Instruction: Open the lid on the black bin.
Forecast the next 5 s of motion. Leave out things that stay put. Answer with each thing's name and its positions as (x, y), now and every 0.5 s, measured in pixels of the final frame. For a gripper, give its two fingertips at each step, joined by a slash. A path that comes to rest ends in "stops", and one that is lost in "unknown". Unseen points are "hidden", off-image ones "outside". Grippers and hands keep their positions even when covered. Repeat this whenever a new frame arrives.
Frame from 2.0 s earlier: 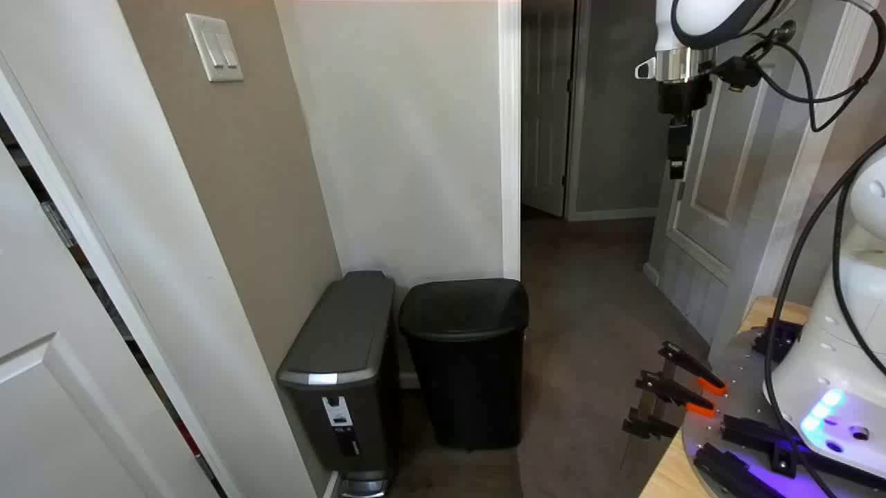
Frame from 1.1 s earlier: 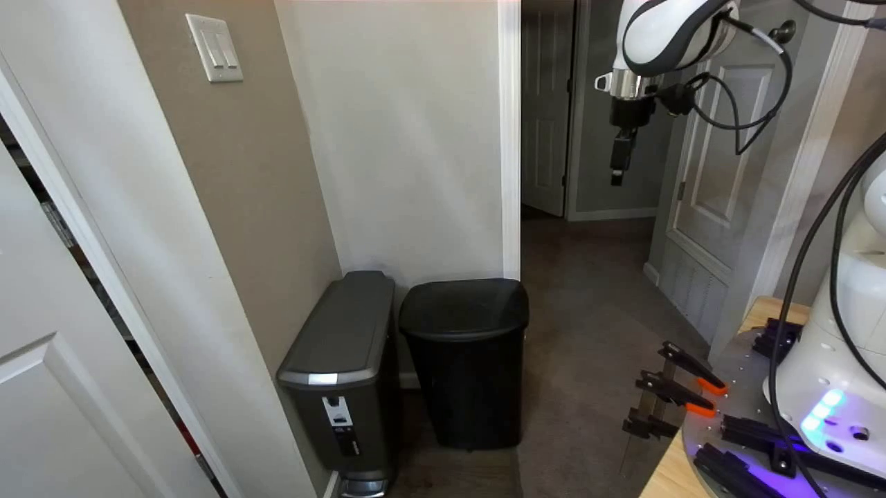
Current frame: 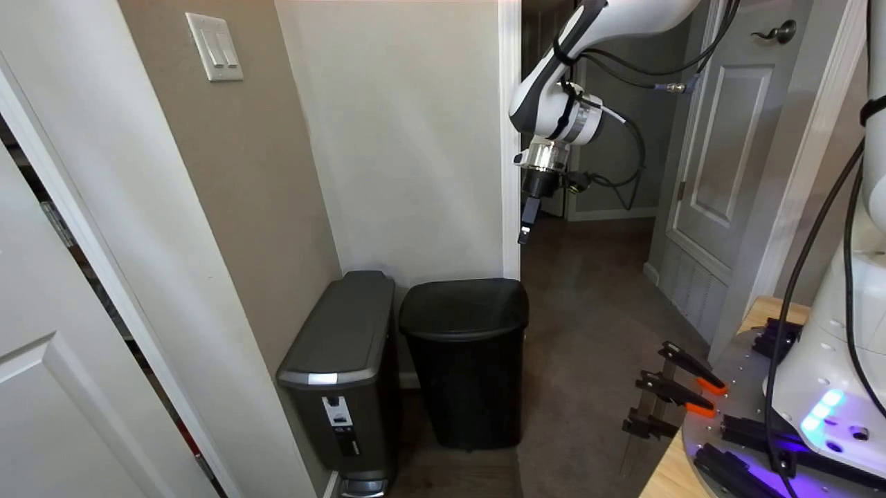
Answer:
gripper: (525, 243)/(522, 245) (526, 241)/(523, 244) (510, 247)/(510, 253) (487, 278)/(489, 293) (474, 281)/(480, 303) (472, 278)/(478, 301) (471, 279)/(478, 302) (463, 301)/(473, 326) (457, 329)/(468, 355) (459, 325)/(470, 351) (462, 310)/(471, 338)

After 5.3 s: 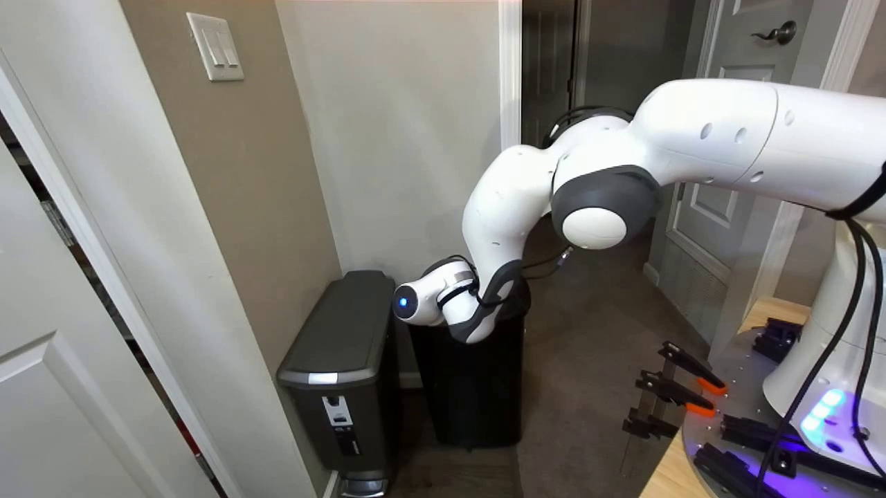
black bin lid: (465, 300) (465, 295) (464, 289) (464, 284) (463, 284) (463, 284) (462, 285) (462, 274) (462, 260) (462, 254) (462, 251)
gripper: (462, 298)/(470, 327) (465, 282)/(472, 311) (465, 266)/(473, 295) (468, 260)/(474, 289) (471, 263)/(478, 291) (471, 263)/(478, 292) (469, 265)/(475, 294) (461, 243)/(463, 271) (466, 220)/(463, 246) (473, 211)/(465, 235) (470, 197)/(462, 219)

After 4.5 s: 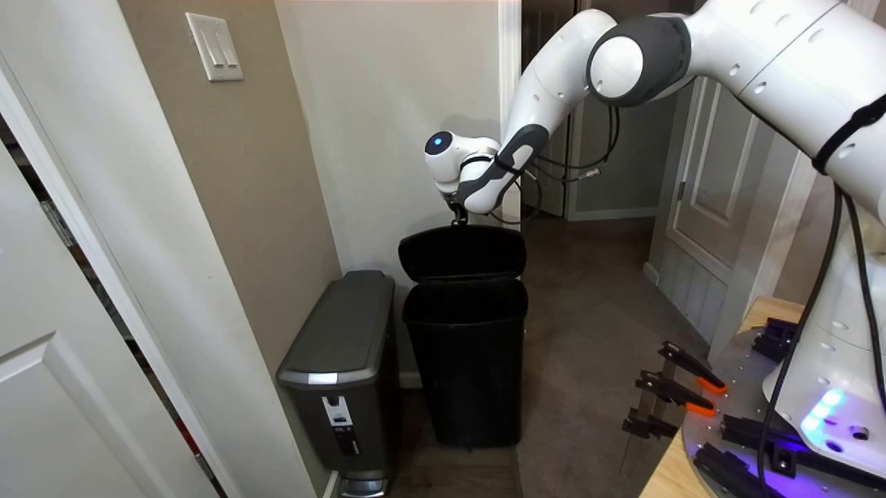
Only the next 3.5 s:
gripper: (472, 212)/(465, 236) (470, 198)/(462, 221) (469, 200)/(460, 220) (472, 208)/(462, 224) (475, 202)/(466, 218) (478, 193)/(468, 209) (478, 191)/(468, 207) (469, 173)/(459, 190)

